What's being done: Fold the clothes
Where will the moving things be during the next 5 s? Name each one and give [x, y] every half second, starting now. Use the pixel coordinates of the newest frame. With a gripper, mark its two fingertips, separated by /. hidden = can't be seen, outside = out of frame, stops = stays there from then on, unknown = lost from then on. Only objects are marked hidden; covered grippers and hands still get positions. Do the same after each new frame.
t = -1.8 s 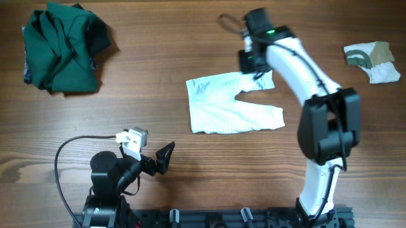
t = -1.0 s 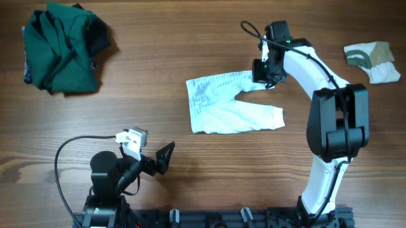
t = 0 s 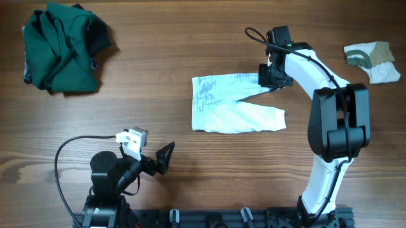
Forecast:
robot's left gripper: [148, 133]/[173, 144] [148, 133]/[173, 144] [166, 134]/[184, 150] [176, 97]/[196, 115] [181, 114]/[206, 124] [180, 115]/[205, 123] [181, 117]/[206, 124] [183, 119]/[207, 124] [190, 123]/[210, 126] stops
robot's right gripper: [268, 83]/[271, 84] [267, 84]/[286, 85] [284, 85]/[310, 93] [301, 87]/[330, 103] [285, 106]/[310, 122] [266, 119]/[289, 131] [268, 115]/[291, 126] [269, 115]/[292, 126] [269, 120]/[291, 130] [276, 126]/[284, 130] [278, 128]/[283, 131]

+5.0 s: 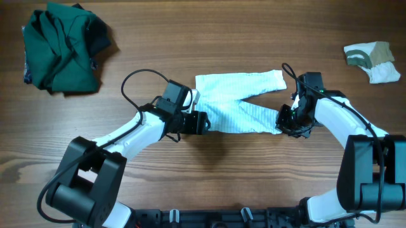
light blue striped pants: [236, 103] [236, 103] [235, 103] [234, 103] [235, 96] [234, 90] [232, 93] [231, 97] stops
robot's left gripper: [191, 125]/[209, 126] [198, 123]/[202, 123] [198, 127]/[198, 127] [197, 122]/[197, 122] [193, 110]/[193, 110] [192, 96]/[192, 96] [192, 87]/[193, 87] [185, 104]/[200, 107] [189, 122]/[208, 121] [196, 127]/[212, 121] [199, 123]/[214, 117]
robot's right gripper: [278, 128]/[283, 131] [279, 129]/[282, 131] [280, 129]/[280, 130] [283, 121]/[283, 121] [284, 107]/[284, 107] [283, 93]/[283, 93] [277, 89]/[277, 89] stops

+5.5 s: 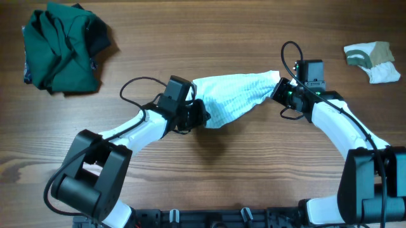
light blue striped pants: [231, 96] [231, 92] [232, 85] [231, 84] [228, 91] [228, 91] [228, 91] [228, 91] [229, 91] [230, 86] [232, 81]
robot's left gripper: [209, 117]/[210, 117] [209, 101]/[209, 101] [198, 80]/[198, 80] [192, 72]/[193, 72] [186, 67]/[190, 66] [187, 111]/[202, 104] [197, 126]/[215, 117] [199, 121]/[215, 112] [207, 118]/[218, 113] [211, 108]/[211, 108] [199, 81]/[199, 81]
robot's right gripper: [277, 92]/[278, 92] [277, 86]/[277, 86] [277, 80]/[278, 80] [277, 79]/[278, 79] [274, 81]/[275, 81] [274, 82]/[274, 82] [274, 82]/[274, 82] [274, 83]/[274, 83] [274, 83]/[274, 83] [274, 83]/[274, 83] [274, 75]/[274, 75]

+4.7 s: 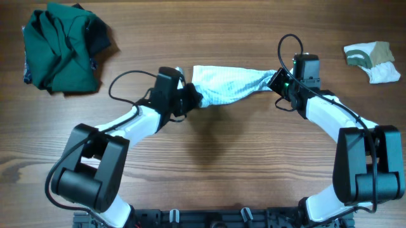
robot's left gripper: [202, 97]/[202, 97] [198, 74]/[198, 74] [185, 66]/[186, 65] [187, 68]/[194, 65] [197, 82]/[206, 78] [200, 70]/[200, 70] [194, 78]/[205, 73] [202, 71]/[213, 68] [206, 71]/[207, 71] [200, 66]/[200, 66] [196, 68]/[199, 67]
robot's right gripper: [274, 78]/[274, 79] [274, 74]/[274, 74] [274, 77]/[275, 77] [276, 79]/[276, 79] [276, 80]/[276, 80] [276, 80]/[276, 80] [276, 80]/[276, 80] [276, 80]/[276, 80] [276, 80]/[276, 81] [277, 83]/[277, 84] [279, 86]/[279, 87]

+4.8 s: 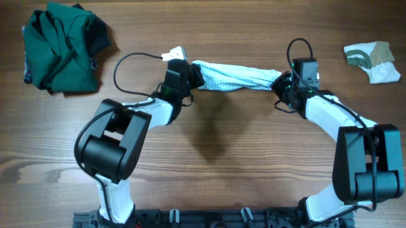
light blue striped pants: [234, 77] [235, 77] [236, 77] [237, 77] [237, 77] [237, 77] [237, 77] [239, 76] [242, 75] stops
robot's left gripper: [198, 67]/[199, 66] [193, 69]/[200, 66] [192, 70]/[201, 67] [191, 70]/[201, 67] [191, 70]/[201, 67] [191, 71]/[201, 67] [191, 71]/[201, 67] [191, 71]/[201, 67] [199, 70]/[212, 68] [226, 69]/[242, 73] [220, 68]/[233, 71]
robot's right gripper: [279, 86]/[279, 86] [278, 83]/[278, 83] [278, 64]/[283, 70] [276, 72]/[292, 80] [277, 73]/[292, 74] [269, 76]/[293, 69] [276, 70]/[284, 67] [275, 72]/[281, 71] [283, 75]/[289, 75] [280, 75]/[285, 76] [272, 77]/[275, 78]

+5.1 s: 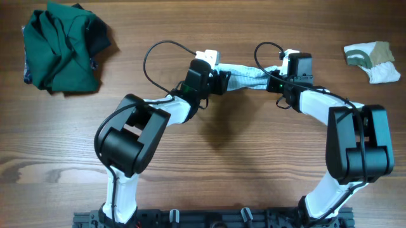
robot's left gripper: [218, 71]/[230, 73] [212, 71]/[223, 73] [211, 70]/[223, 71] [210, 75]/[219, 76] [211, 75]/[219, 76] [211, 75]/[219, 76] [211, 75]/[219, 76] [211, 75]/[219, 76] [211, 75]/[219, 76] [211, 75]/[220, 76] [207, 61]/[225, 63]
robot's right gripper: [271, 77]/[274, 78] [272, 64]/[277, 65] [248, 75]/[249, 75] [243, 76]/[244, 76] [235, 76]/[235, 76] [228, 77]/[229, 77] [243, 74]/[243, 74] [256, 70]/[257, 70] [276, 72]/[277, 72] [290, 70]/[293, 70] [267, 63]/[271, 64]

